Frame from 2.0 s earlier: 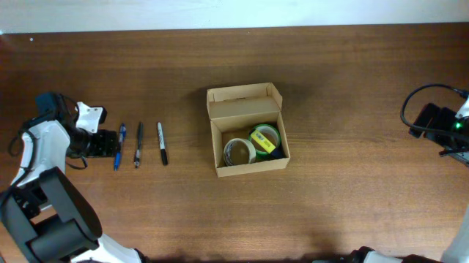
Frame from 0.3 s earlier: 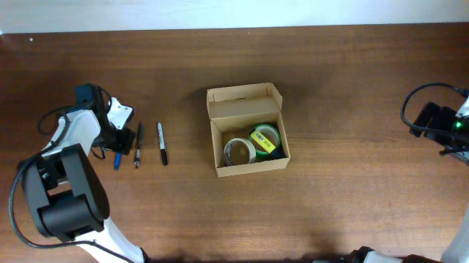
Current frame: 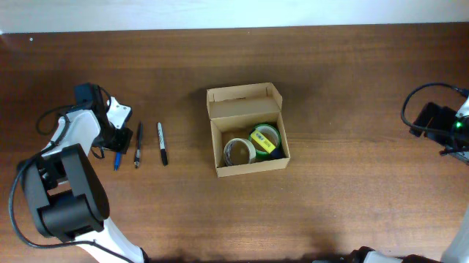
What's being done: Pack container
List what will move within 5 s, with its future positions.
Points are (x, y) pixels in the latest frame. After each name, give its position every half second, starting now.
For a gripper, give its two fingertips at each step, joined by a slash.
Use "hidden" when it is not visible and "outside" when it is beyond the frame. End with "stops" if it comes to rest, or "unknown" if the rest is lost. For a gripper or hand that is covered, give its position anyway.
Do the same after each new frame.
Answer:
blue pen: (119, 146) (119, 146) (119, 146) (113, 128) (103, 92) hidden hidden (242, 146) (246, 150) (247, 157) (248, 161)
robot's left gripper: (110, 142)/(128, 147) (112, 145)/(127, 147) (121, 146)/(122, 146) (122, 146)/(122, 146) (110, 88)/(111, 88) (219, 94)/(219, 94) (247, 129)/(247, 129) (246, 144)/(246, 145) (245, 130)/(248, 152) (213, 67)/(227, 80) (128, 108)/(145, 108)
robot's right gripper: (414, 127)/(454, 148) (413, 128)/(453, 150) (412, 129)/(453, 151) (412, 129)/(453, 151) (412, 129)/(452, 151) (411, 130)/(451, 152) (410, 131)/(449, 153) stops

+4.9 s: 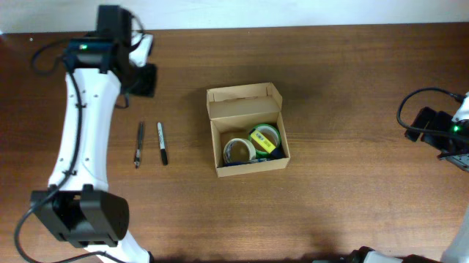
dark grey pen: (138, 145) (138, 145) (138, 145) (138, 145) (138, 145) (139, 145) (140, 145) hidden hidden (245, 144) (232, 145)
robot's left gripper: (134, 89)/(151, 91) (133, 145)/(148, 144) (139, 149)/(153, 149) (135, 145)/(149, 146) (134, 151)/(144, 151) (139, 150)/(139, 150) (142, 151)/(143, 151) (145, 82)/(145, 82) (223, 98)/(223, 98) (242, 141)/(242, 141) (239, 136)/(245, 156)

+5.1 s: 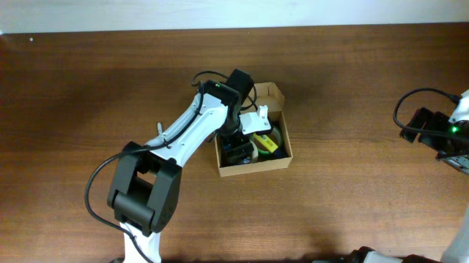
robot's left gripper: (237, 135)/(245, 158) (233, 90)/(246, 121) (147, 97)/(169, 106) (145, 135)/(164, 131) (155, 151)/(172, 145) (162, 154)/(177, 150) (158, 152)/(173, 149) (161, 150)/(163, 149) (160, 147)/(161, 146) (149, 89)/(150, 89) (234, 110)/(234, 111)

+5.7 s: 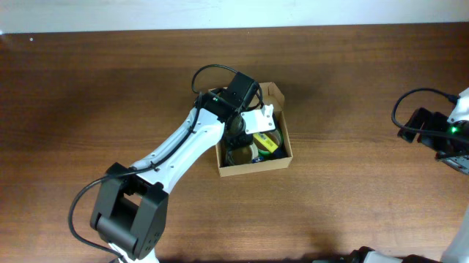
robot's left gripper: (242, 132)/(243, 137) (239, 116)/(249, 149) (196, 66)/(233, 82) (168, 84)/(201, 72) (180, 107)/(200, 87) (187, 102)/(206, 81) (190, 84)/(203, 59) (196, 84)/(206, 60) (197, 82)/(206, 59) (199, 92)/(207, 71) (204, 90)/(208, 76)
robot's right gripper: (400, 133)/(438, 155) (401, 132)/(438, 154) (405, 123)/(443, 144) (402, 119)/(438, 139) (385, 106)/(420, 121) (333, 112)/(356, 124) (329, 110)/(352, 118) (325, 73)/(342, 82) (334, 14)/(332, 31) (323, 42)/(323, 66) (318, 73)/(330, 92)

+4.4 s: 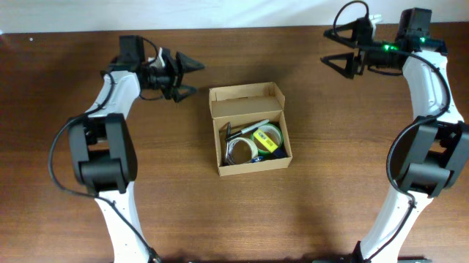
robot's left gripper: (197, 87)/(204, 66) (203, 93)/(209, 73) (204, 83)/(204, 83) (203, 88)/(203, 88) (206, 94)/(206, 94) (214, 96)/(214, 96) (225, 100)/(225, 100) (225, 101)/(225, 101) (226, 101)/(226, 101) (232, 97)/(232, 97) (233, 92)/(233, 92)
robot's right gripper: (325, 36)/(323, 59) (318, 70)/(329, 91) (326, 85)/(326, 85) (326, 88)/(326, 88) (305, 105)/(305, 105) (299, 108)/(299, 108) (291, 109)/(291, 109) (288, 109)/(288, 109) (284, 108)/(284, 108) (284, 109)/(284, 109) (287, 92)/(287, 92)

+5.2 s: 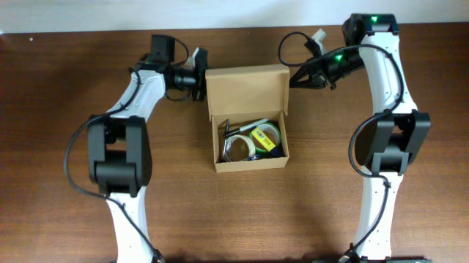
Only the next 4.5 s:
cardboard box with hinged lid: (248, 119) (250, 130) (251, 141) stops
robot's left gripper: (232, 80)/(232, 80) (252, 112)/(252, 112) (248, 145)/(248, 145) (216, 122)/(225, 124) (195, 91)/(202, 93) (133, 97)/(134, 97) (106, 139)/(107, 139) (113, 137)/(113, 137) (101, 137)/(101, 137) (1, 184)/(7, 183)
robot's right gripper: (289, 84)/(289, 84) (296, 70)/(296, 70) (308, 67)/(324, 69) (292, 91)/(312, 88) (289, 131)/(290, 131) (261, 145)/(261, 145) (263, 159)/(263, 159) (264, 164)/(264, 164) (264, 142)/(264, 142) (324, 85)/(326, 85)

